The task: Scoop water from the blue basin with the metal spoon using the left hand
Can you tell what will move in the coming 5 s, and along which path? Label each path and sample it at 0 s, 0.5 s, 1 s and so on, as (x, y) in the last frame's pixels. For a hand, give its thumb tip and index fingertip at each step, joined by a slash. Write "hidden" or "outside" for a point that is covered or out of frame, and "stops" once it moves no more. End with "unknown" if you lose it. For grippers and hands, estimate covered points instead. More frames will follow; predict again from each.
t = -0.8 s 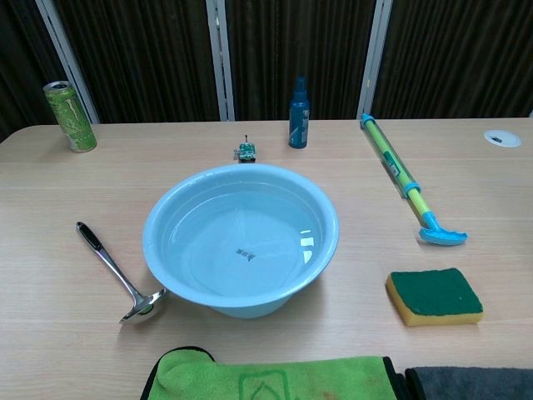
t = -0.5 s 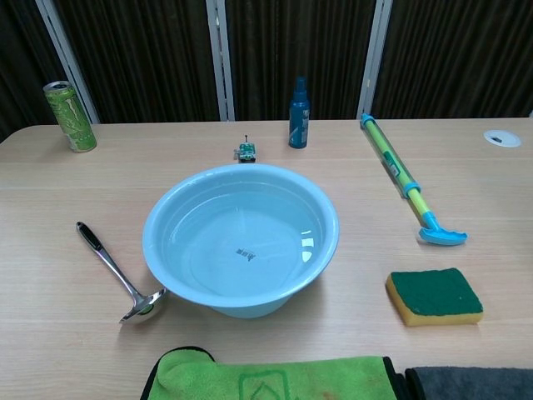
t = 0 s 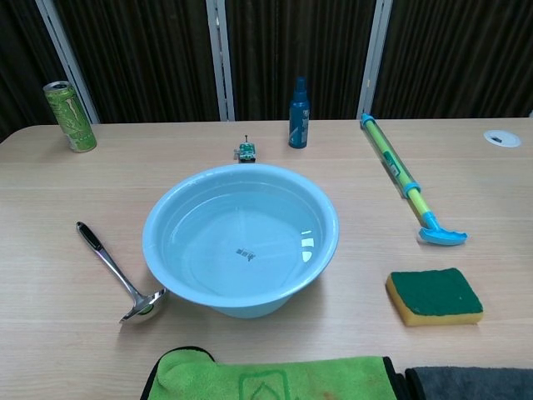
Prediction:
metal ladle with black handle: (122, 277) (122, 277) (122, 277) (122, 277) (122, 277) (122, 277) (122, 276) (122, 275) (114, 272) (114, 274) (136, 280)
left robot hand: outside outside outside (70, 258)/(86, 238) (89, 266)/(104, 246) (102, 271)/(116, 254) (108, 269)/(116, 261) (97, 261)/(104, 254) (80, 251)/(86, 244) (77, 246)/(84, 240) (95, 242)/(102, 236)

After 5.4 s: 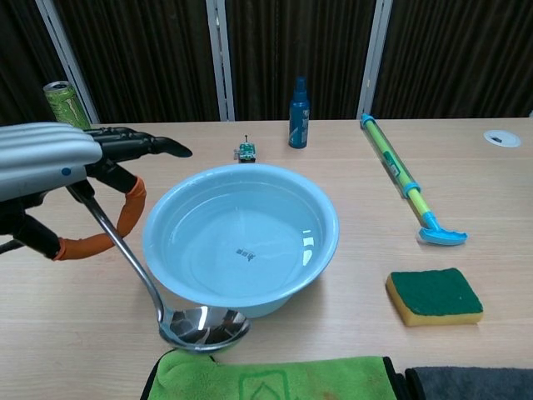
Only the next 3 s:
metal ladle with black handle: (157, 285) (161, 227) (190, 223) (208, 229) (195, 218) (180, 190) (173, 167)
left robot hand: (112, 239)/(120, 233) (120, 192)/(127, 186) (153, 193)/(160, 187) (174, 202)/(180, 196) (160, 194)/(166, 189) (144, 166)/(150, 160) (137, 139)/(143, 133)

